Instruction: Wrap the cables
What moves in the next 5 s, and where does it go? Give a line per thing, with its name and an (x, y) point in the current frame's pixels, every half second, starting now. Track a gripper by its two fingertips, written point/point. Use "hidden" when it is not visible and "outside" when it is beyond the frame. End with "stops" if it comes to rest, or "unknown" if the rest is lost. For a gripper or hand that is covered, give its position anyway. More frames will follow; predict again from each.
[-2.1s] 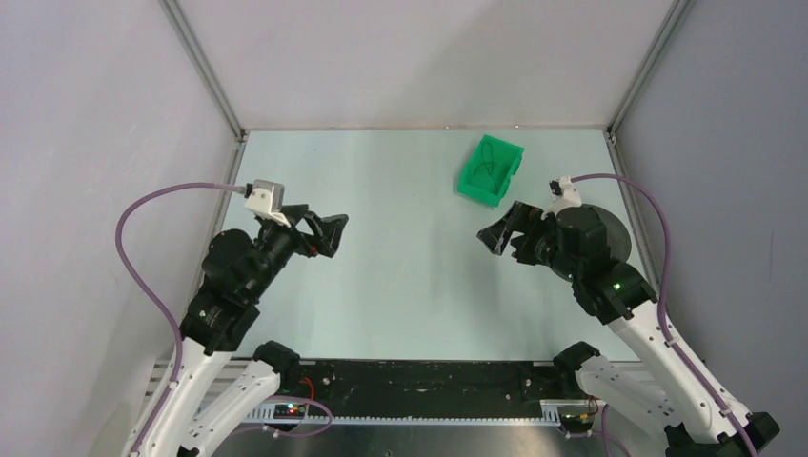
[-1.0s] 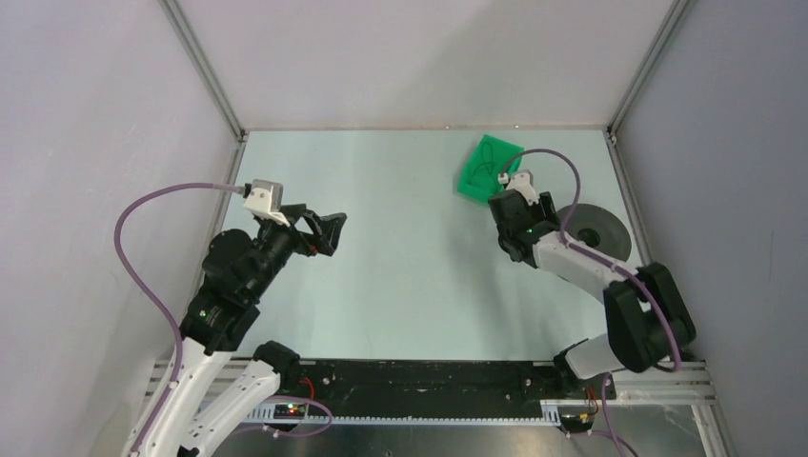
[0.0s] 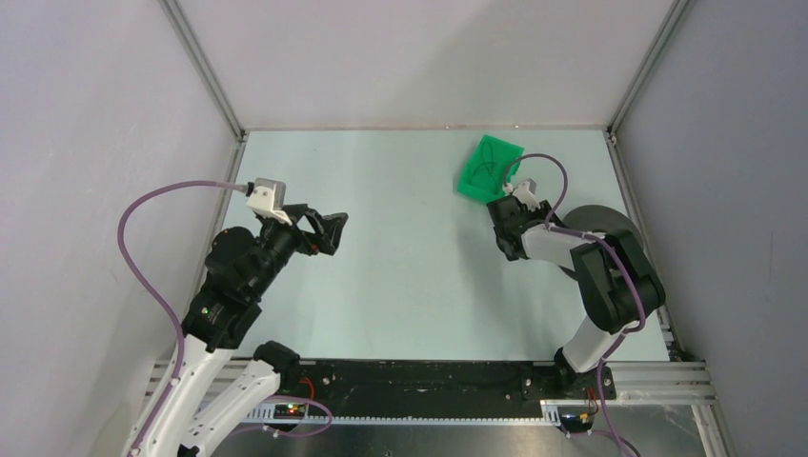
dark grey spool: (598, 241) (602, 241) (527, 235) (438, 227) (414, 232) (408, 244) (412, 254) (400, 251) (376, 257) (366, 254) (368, 260)
robot's left gripper: (309, 205)/(345, 213) (308, 205)/(344, 213) (308, 205)/(344, 213) (313, 206)/(348, 212) (342, 234)/(372, 234) (377, 237)/(407, 242) (389, 242)/(403, 245) (385, 236)/(385, 236) (362, 243)/(362, 243) (352, 241)/(352, 241) (353, 242)/(353, 242)
robot's right gripper: (560, 233)/(570, 230) (572, 240)/(577, 238) (543, 215)/(543, 215) (456, 224)/(456, 224) (434, 232)/(435, 232) (428, 240)/(431, 241) (427, 235)/(436, 239) (450, 220)/(472, 220) (488, 174)/(506, 171) (479, 162)/(492, 156) (480, 173)/(491, 165)

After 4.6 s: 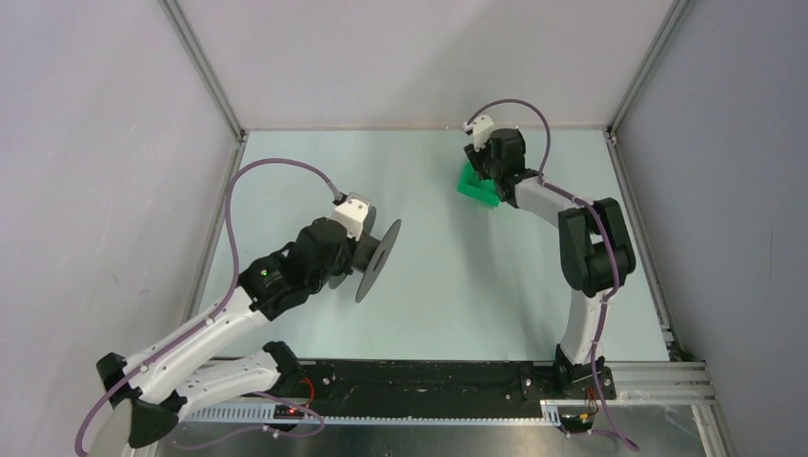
dark grey spool: (365, 254) (369, 262) (374, 267) (380, 265) (387, 264) stops
thin black cable: hidden hidden hidden hidden (474, 264) (486, 298) (486, 298) (486, 298) (483, 298) (470, 290) (461, 287)
robot's left gripper: (351, 241)/(351, 241) (355, 243)/(355, 243) (355, 242)/(359, 244) (360, 243)/(360, 243) (382, 240)/(382, 240) (381, 239)/(384, 241) (376, 235)/(382, 238) (373, 236)/(380, 239) (371, 236)/(381, 240) (356, 230)/(371, 237) (390, 245)/(402, 257)
robot's right gripper: (478, 162)/(491, 155) (482, 174)/(492, 167) (491, 162)/(491, 162) (479, 149)/(479, 149) (485, 237)/(485, 237) (493, 261)/(503, 259) (459, 285)/(473, 277) (461, 296)/(475, 291) (469, 301)/(472, 300) (460, 270)/(460, 270) (435, 254)/(435, 254)

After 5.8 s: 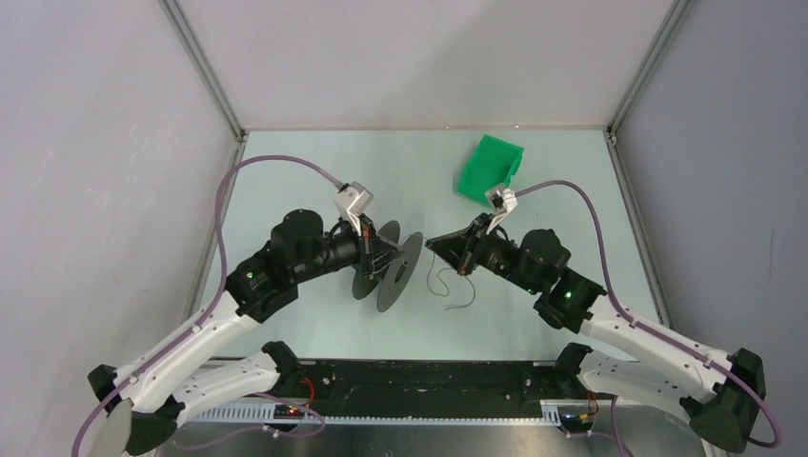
thin black cable: (448, 282) (437, 280) (427, 281) (423, 281) (423, 280) (418, 278) (416, 278) (417, 276) (419, 274) (419, 276) (417, 281)
robot's left gripper: (404, 249)/(404, 249) (375, 252)/(375, 252) (359, 255)/(367, 258) (342, 245)/(368, 255) (351, 239)/(376, 251) (352, 254)/(373, 263) stops
robot's right gripper: (427, 242)/(427, 242) (409, 249)/(409, 249) (398, 258)/(398, 258) (398, 253)/(398, 253) (399, 250)/(399, 250) (394, 253)/(394, 253) (390, 254)/(390, 254) (394, 262)/(394, 262) (395, 252)/(395, 252) (398, 249)/(398, 249) (394, 255)/(394, 255)

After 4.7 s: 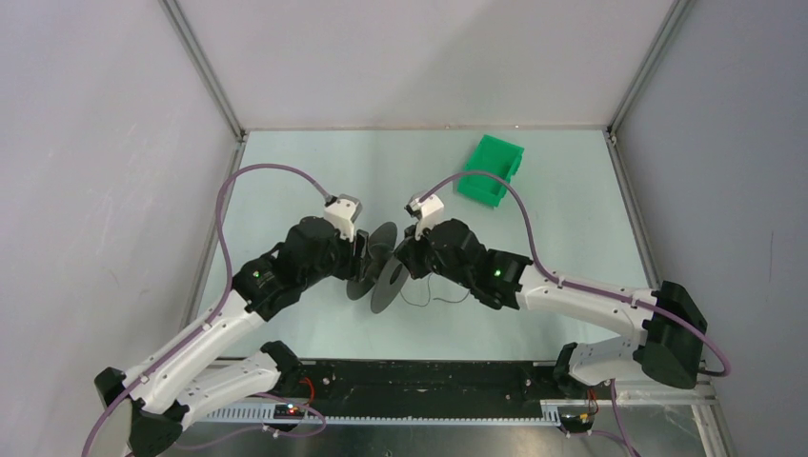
thin black cable: (418, 279) (417, 282) (425, 272) (439, 250) (439, 254) (439, 262) stops
robot's left gripper: (351, 250)/(371, 257) (354, 251)/(372, 258) (349, 247)/(370, 255) (350, 247)/(372, 256) (345, 248)/(369, 255) (345, 241)/(372, 248) stops
robot's right gripper: (396, 253)/(396, 253) (392, 258)/(392, 258) (407, 245)/(407, 245) (425, 204)/(425, 204) (395, 212)/(395, 212) (390, 229)/(390, 229) stops

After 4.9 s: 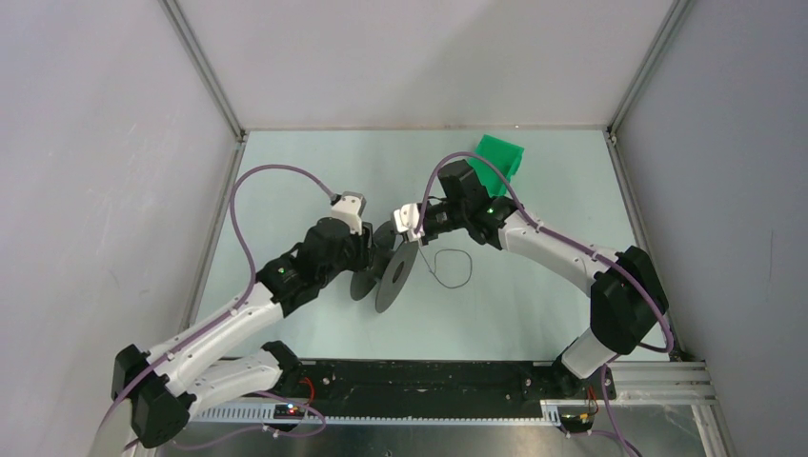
dark grey spool: (385, 266) (384, 266) (377, 266) (367, 266) (361, 268) (361, 270) (362, 264) (358, 249) (350, 247) (317, 249) (294, 257)
thin black cable: (439, 261) (439, 261) (434, 264) (427, 269) (424, 271) (425, 262) (420, 245) (423, 280) (419, 283) (404, 304) (404, 304)
robot's left gripper: (360, 243)/(375, 247) (369, 247)/(369, 247) (365, 248)/(365, 248) (348, 240)/(348, 240) (340, 249)/(340, 249) (342, 253)/(342, 253) (336, 243)/(336, 243) (326, 235)/(326, 235) (327, 235)/(327, 235) (289, 234)/(289, 234) (266, 254)/(266, 254)
robot's right gripper: (392, 232)/(392, 232) (390, 231)/(390, 231) (392, 234)/(390, 227) (405, 246)/(405, 229) (412, 272)/(415, 256) (412, 240)/(412, 240) (417, 239)/(417, 239) (409, 273)/(410, 270) (420, 255)/(420, 255) (433, 260)/(439, 256) (354, 287)/(365, 280)

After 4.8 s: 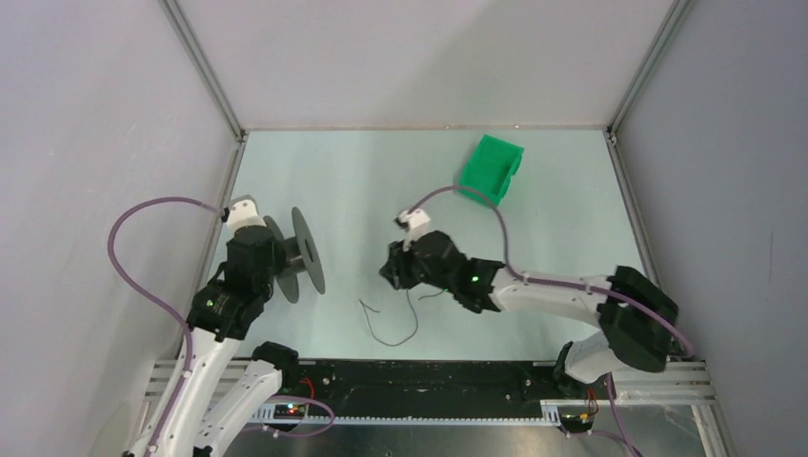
dark grey spool: (295, 255) (292, 260) (303, 266) (340, 273) (350, 273) (353, 273) (368, 279) (376, 277) stops
thin black cable: (404, 304) (404, 304) (404, 301) (422, 262) (422, 258) (423, 255) (437, 242) (449, 242) (431, 252) (419, 262) (417, 263)
robot's left gripper: (271, 247)/(271, 247) (263, 257)/(263, 257) (274, 259)/(274, 259) (331, 256)/(333, 257) (345, 245)/(356, 251) (341, 243)/(349, 247) (350, 248)/(350, 248) (365, 248)/(366, 249) (360, 239)/(368, 244) (352, 237)/(364, 248) (360, 228)/(373, 242)
robot's right gripper: (382, 270)/(391, 265) (353, 304)/(364, 297) (372, 296)/(372, 296) (397, 244)/(397, 244) (399, 239)/(399, 239) (393, 228)/(393, 228) (422, 208)/(422, 208) (432, 212)/(432, 212) (413, 225)/(413, 225) (384, 235)/(384, 235) (378, 237)/(378, 237)

